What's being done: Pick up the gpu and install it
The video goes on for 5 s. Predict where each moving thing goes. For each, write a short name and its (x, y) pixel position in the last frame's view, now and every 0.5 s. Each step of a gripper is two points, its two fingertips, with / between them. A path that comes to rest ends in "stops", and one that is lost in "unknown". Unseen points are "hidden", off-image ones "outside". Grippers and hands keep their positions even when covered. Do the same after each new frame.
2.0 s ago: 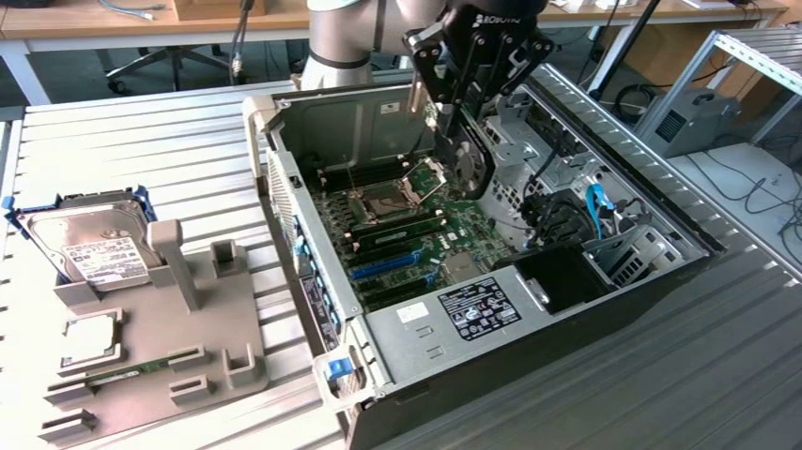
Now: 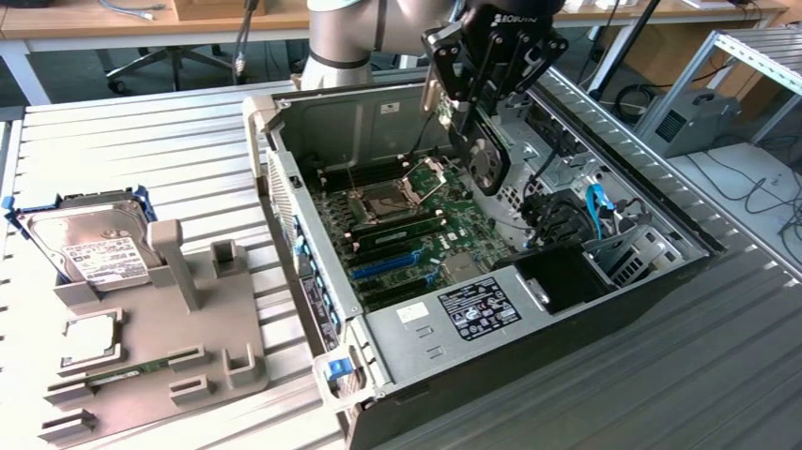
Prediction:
graphics card with black fan: (470, 135) (473, 134) (478, 133) (482, 132) (486, 130) (489, 128) (492, 128) (495, 127) (499, 126) (503, 124) (507, 123)
black two-finger gripper: (465, 132)/(475, 127) (468, 132)/(478, 127) (473, 131)/(483, 126) (477, 131)/(487, 126) (480, 131)/(490, 126) (484, 130)/(494, 125) (487, 129)/(497, 124) (490, 128)/(500, 123) (494, 127)/(504, 122) (498, 127)/(508, 122) (502, 126)/(512, 121)

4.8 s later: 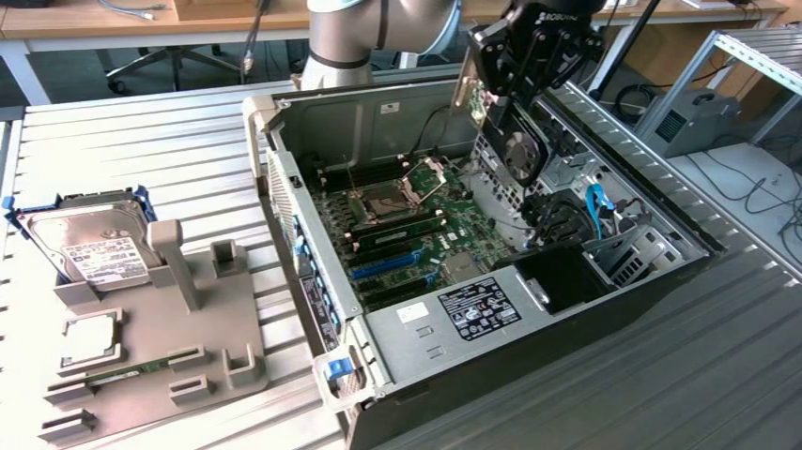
graphics card with black fan: (505, 124) (509, 122) (512, 121) (515, 120) (519, 119) (523, 117) (526, 116) (530, 115) stops
black two-finger gripper: (500, 126)/(510, 121) (504, 126)/(514, 121) (507, 125)/(517, 120) (510, 124)/(520, 119) (514, 123)/(524, 118) (518, 123)/(528, 118) (521, 122)/(531, 117) (525, 121)/(535, 116) stops

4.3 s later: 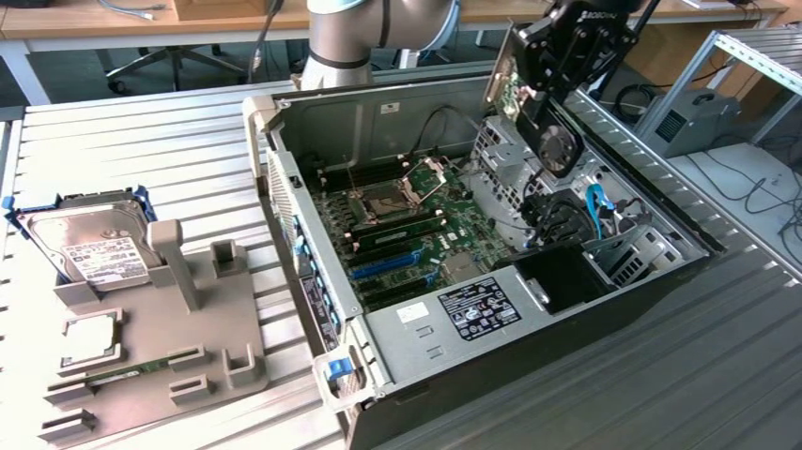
graphics card with black fan: (538, 112) (536, 113) (530, 117) (521, 122) (517, 128) (512, 134) (505, 140) (497, 144) (491, 149) stops
black two-finger gripper: (533, 120)/(543, 115) (531, 121)/(541, 116) (525, 125)/(535, 120) (516, 130)/(526, 125) (511, 135)/(521, 130) (506, 139)/(516, 134) (499, 144)/(509, 139) (491, 147)/(501, 142) stops

